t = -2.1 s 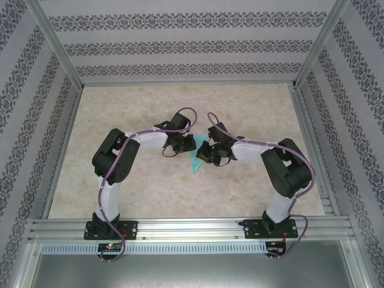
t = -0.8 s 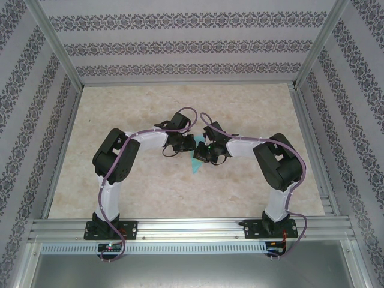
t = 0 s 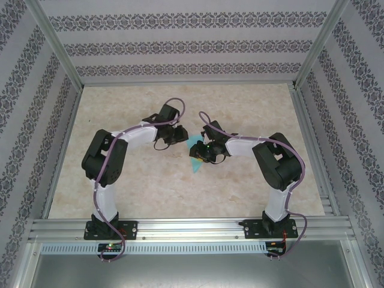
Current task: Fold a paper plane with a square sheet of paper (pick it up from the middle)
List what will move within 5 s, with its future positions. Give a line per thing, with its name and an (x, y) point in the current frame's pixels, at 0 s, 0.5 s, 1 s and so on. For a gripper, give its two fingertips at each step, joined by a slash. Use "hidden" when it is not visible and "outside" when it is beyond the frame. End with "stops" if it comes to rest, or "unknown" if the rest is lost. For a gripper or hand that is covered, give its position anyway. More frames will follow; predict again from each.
robot's left gripper: (182, 140)/(186, 139) (180, 146)/(183, 144) (188, 151)/(188, 151) (191, 156)/(192, 156) (191, 154)/(192, 154) (191, 155)/(191, 155) (190, 155)/(191, 155) (193, 154)/(194, 154) (191, 157)/(192, 157) stops
robot's right gripper: (190, 156)/(195, 159) (190, 156)/(195, 158) (195, 158)/(195, 158) (194, 158)/(195, 158) (194, 158)/(195, 158) (198, 159)/(198, 159) (200, 159)/(201, 159) (200, 159)/(200, 159) (199, 159)/(199, 159) (195, 159)/(195, 159) (193, 167)/(194, 167)

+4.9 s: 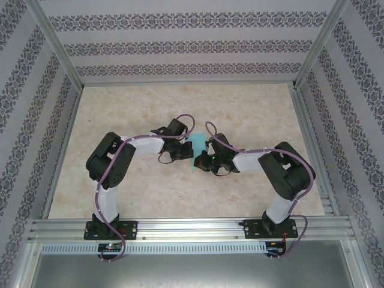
robot's left gripper: (191, 157)/(191, 157) (191, 157)/(191, 157) (191, 157)/(191, 157) (191, 157)/(191, 157) (191, 157)/(191, 157) (191, 157)/(192, 157) (192, 155)/(193, 155) (190, 162)/(191, 161) (193, 166)/(193, 166) stops
robot's right gripper: (193, 166)/(193, 166) (194, 167)/(194, 167) (192, 171)/(192, 171) (199, 160)/(199, 160) (199, 158)/(199, 158) (200, 159)/(200, 159) (197, 161)/(197, 161) (195, 161)/(195, 161) (196, 161)/(196, 161) (197, 159)/(197, 159) (198, 159)/(198, 159)

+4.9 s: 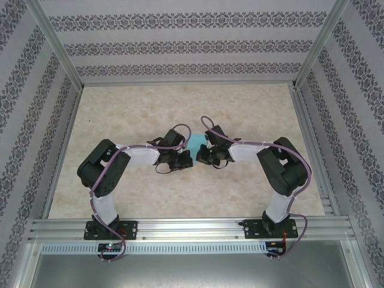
robot's left gripper: (191, 166)/(191, 166) (190, 167)/(190, 167) (190, 167)/(190, 167) (189, 167)/(190, 167) (189, 167)/(189, 167) (189, 167)/(189, 167) (189, 168)/(189, 167) (187, 171)/(187, 171) (187, 163)/(188, 163) (190, 158)/(190, 158) (187, 158)/(188, 158)
robot's right gripper: (198, 160)/(198, 160) (202, 155)/(202, 155) (196, 149)/(196, 149) (194, 159)/(194, 159) (205, 150)/(206, 150) (205, 148)/(205, 148) (194, 158)/(194, 158) (194, 158)/(194, 159) (195, 152)/(199, 154) (208, 146)/(213, 150) (204, 150)/(209, 154)

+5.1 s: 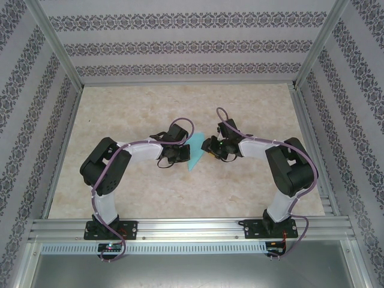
light blue folded paper: (196, 148) (196, 148) (195, 148) (197, 146) (199, 141) (201, 138) (201, 141) (200, 144) (199, 146) stops
robot's left gripper: (187, 158)/(187, 158) (187, 159)/(187, 158) (187, 159)/(187, 158) (184, 159)/(186, 158) (178, 141)/(187, 140) (176, 147)/(188, 149) (175, 149)/(191, 153) (183, 154)/(193, 162) (191, 153)/(196, 159) (190, 154)/(192, 157) (192, 156)/(193, 158)
robot's right gripper: (203, 149)/(208, 153) (200, 149)/(205, 152) (197, 149)/(200, 151) (201, 149)/(201, 149) (205, 132)/(205, 132) (202, 139)/(202, 139) (201, 147)/(201, 147) (201, 147)/(201, 148) (200, 148)/(200, 148) (199, 146)/(201, 150) (204, 139)/(209, 146)

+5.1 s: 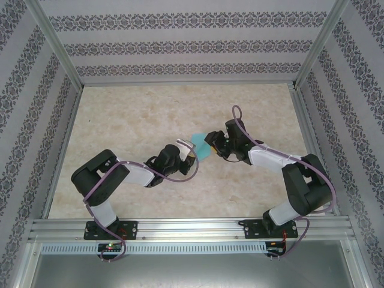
robot's left gripper: (192, 156)/(194, 157) (190, 160)/(192, 160) (191, 160)/(192, 160) (195, 159)/(196, 159) (197, 161)/(198, 161) (197, 162)/(198, 162) (197, 162)/(198, 162) (197, 162)/(200, 162) (190, 159)/(196, 159) (188, 159)/(192, 158) (188, 161)/(191, 160)
robot's right gripper: (205, 141)/(210, 147) (198, 147)/(203, 151) (194, 149)/(200, 152) (197, 149)/(203, 152) (201, 150)/(207, 153) (201, 150)/(207, 153) (200, 151)/(206, 154) (200, 151)/(207, 154) (200, 151)/(207, 154) (199, 151)/(207, 154) (197, 150)/(207, 154)

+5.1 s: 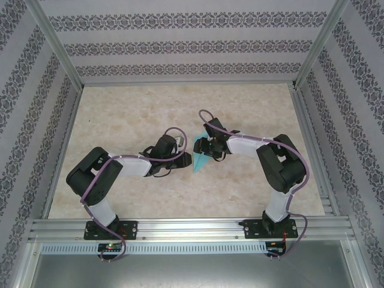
robot's left gripper: (188, 160)/(191, 160) (188, 160)/(190, 159) (192, 160)/(193, 160) (195, 160)/(196, 159) (195, 160)/(196, 160) (195, 161)/(196, 160) (195, 161)/(196, 161) (196, 158)/(197, 158) (194, 152)/(195, 151) stops

